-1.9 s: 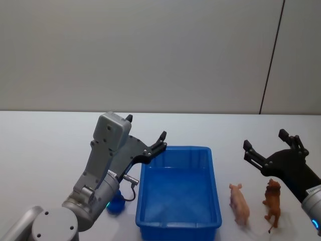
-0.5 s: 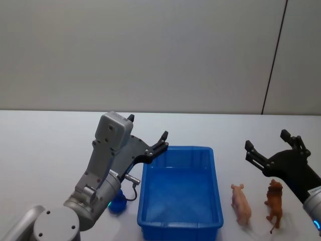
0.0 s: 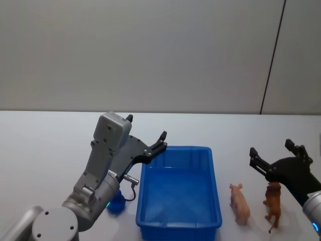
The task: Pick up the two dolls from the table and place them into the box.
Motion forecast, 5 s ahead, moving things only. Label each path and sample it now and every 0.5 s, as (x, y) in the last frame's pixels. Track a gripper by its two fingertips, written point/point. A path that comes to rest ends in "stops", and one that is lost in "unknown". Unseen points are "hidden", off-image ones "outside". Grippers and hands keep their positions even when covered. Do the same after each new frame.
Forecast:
brown toy lion: (273, 202) (273, 202) (273, 202) (273, 202) (273, 202) (272, 201) (259, 187) (246, 172) (233, 158) (193, 175) (173, 192)
right gripper: (252, 149)/(288, 141) (257, 162)/(292, 155) (258, 180)/(293, 174) (260, 194)/(295, 189) (262, 200)/(290, 198) (263, 202)/(279, 200) (251, 188)/(266, 185) (239, 174)/(254, 171) (227, 161)/(241, 156) (188, 171)/(202, 162) (168, 178)/(192, 164)

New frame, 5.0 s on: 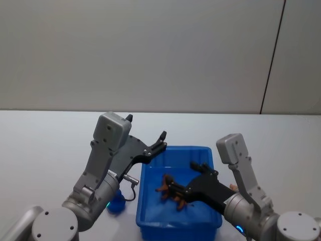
pink toy pig: (240, 204) (240, 204) (240, 204) (240, 204) (240, 204) (240, 203) (239, 197) (237, 184) (222, 173) (195, 184) (188, 184)
right gripper: (168, 178)/(192, 164) (185, 176)/(214, 161) (211, 176)/(243, 164) (215, 185)/(245, 174) (220, 194)/(248, 185) (224, 200)/(249, 192) (228, 196)/(246, 190) (228, 183)/(243, 178) (213, 167)/(229, 162) (186, 165)/(202, 158) (194, 161)/(216, 153)

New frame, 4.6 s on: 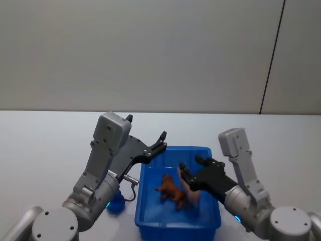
pink toy pig: (189, 186) (188, 183) (186, 181) stops
left gripper: (130, 115)/(165, 132) (131, 115)/(166, 132) (132, 115)/(166, 132) (132, 116)/(166, 132) (131, 116)/(165, 133) (117, 128)/(152, 141) (105, 150)/(138, 160) (99, 166)/(130, 173) (99, 175)/(128, 182) (103, 184)/(127, 190) (107, 187)/(125, 190)
right gripper: (181, 165)/(197, 158) (198, 160)/(220, 152) (214, 155)/(244, 147) (230, 153)/(264, 145) (243, 155)/(279, 149) (246, 156)/(281, 149) stops

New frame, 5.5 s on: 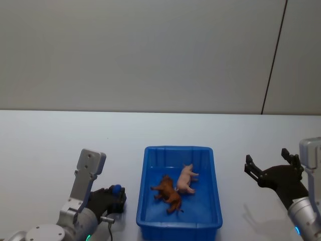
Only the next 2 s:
blue toy duck: (116, 198) (128, 178) (139, 165) (149, 179) (156, 190)
left gripper: (112, 187)/(123, 189) (125, 169)/(135, 170) (138, 152)/(150, 156) (155, 144)/(174, 158) (168, 137)/(193, 159)

